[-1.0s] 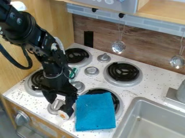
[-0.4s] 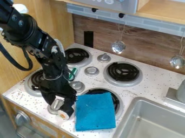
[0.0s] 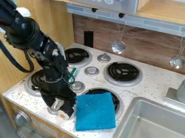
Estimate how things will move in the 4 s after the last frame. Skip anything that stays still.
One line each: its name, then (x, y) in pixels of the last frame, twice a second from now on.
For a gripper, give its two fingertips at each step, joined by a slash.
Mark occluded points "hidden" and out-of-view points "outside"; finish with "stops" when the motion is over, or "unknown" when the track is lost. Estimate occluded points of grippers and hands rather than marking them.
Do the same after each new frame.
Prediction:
toy sushi roll: (66, 112) (66, 112) (64, 110) (66, 105) (77, 89) (87, 81) (93, 77) (93, 76) (92, 76)
black robot gripper: (50, 107)/(66, 114) (51, 111)/(67, 117) (56, 114)/(68, 118) (60, 109)/(71, 112) (71, 93)/(82, 96) (81, 85)/(92, 86) (87, 81)/(99, 83) (86, 81)/(101, 83) (84, 80)/(100, 82)

